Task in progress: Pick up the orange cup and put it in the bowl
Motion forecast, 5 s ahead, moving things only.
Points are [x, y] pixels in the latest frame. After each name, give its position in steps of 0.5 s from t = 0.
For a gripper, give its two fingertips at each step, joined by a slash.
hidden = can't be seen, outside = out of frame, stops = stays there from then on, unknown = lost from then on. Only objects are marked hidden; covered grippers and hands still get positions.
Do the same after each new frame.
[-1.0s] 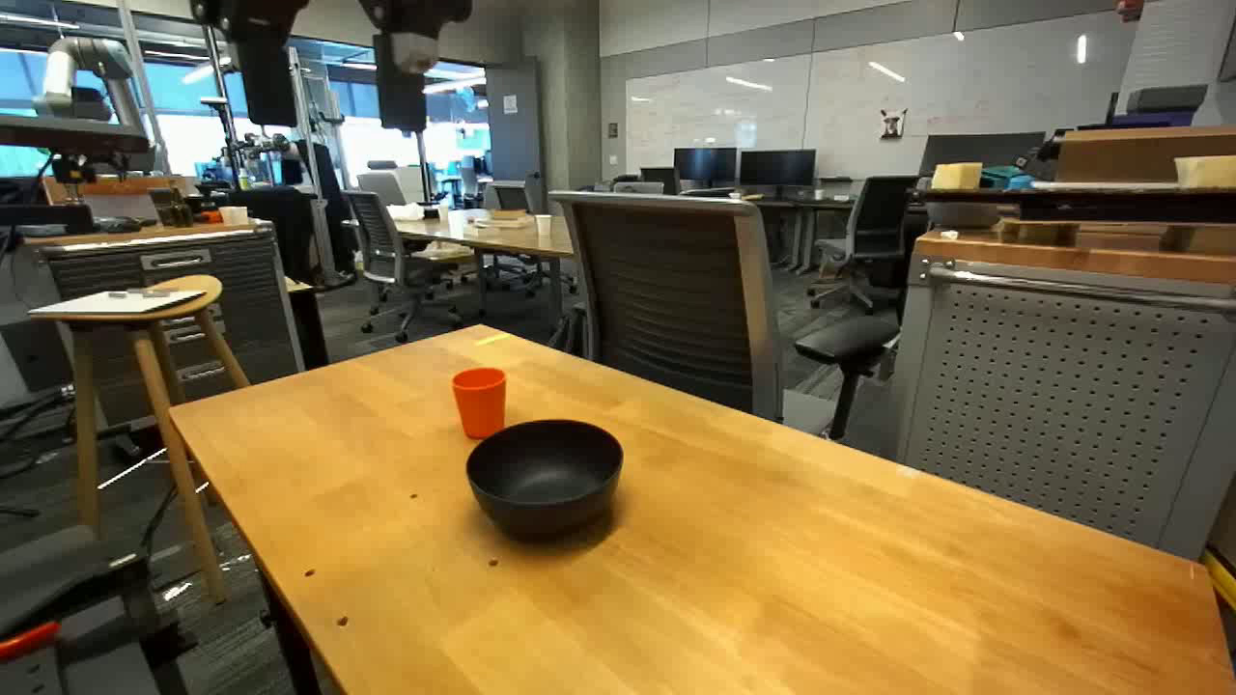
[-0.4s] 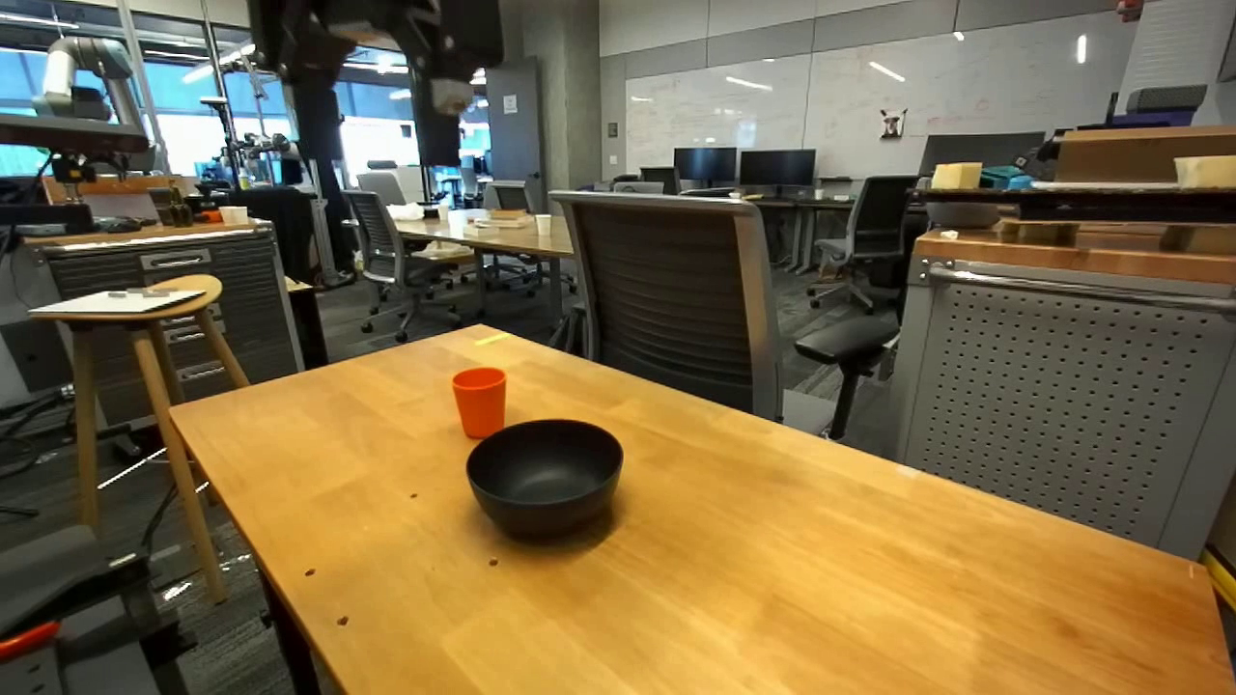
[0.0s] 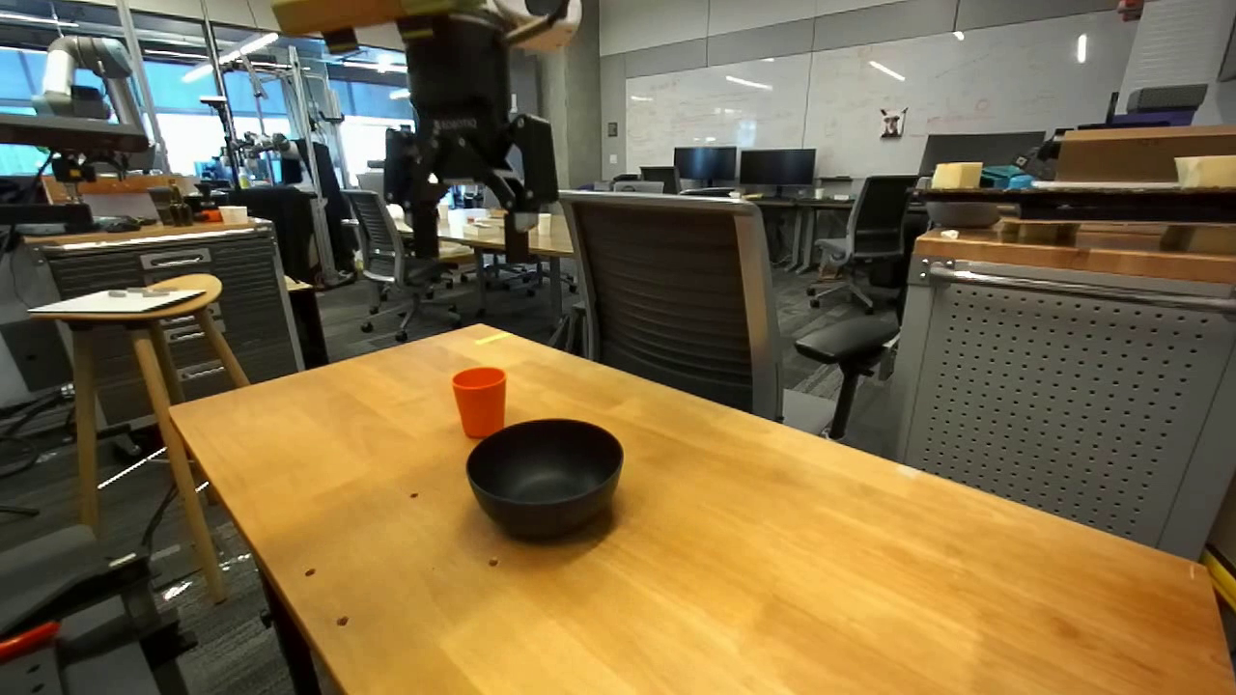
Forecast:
orange cup: [481, 404] [481, 404] [481, 404] [481, 404] [481, 404] [481, 400] [489, 369] [516, 329] [525, 423] [543, 459] [546, 472]
gripper: [517, 262]/[431, 260] [542, 311]/[474, 310] [553, 362]/[492, 360] [553, 391]/[494, 384] [526, 399]/[477, 388] [506, 417]/[490, 413] [510, 373]/[506, 372] [543, 322]/[538, 321] [550, 432]/[545, 430] [569, 473]/[565, 471] [581, 466]/[555, 456]

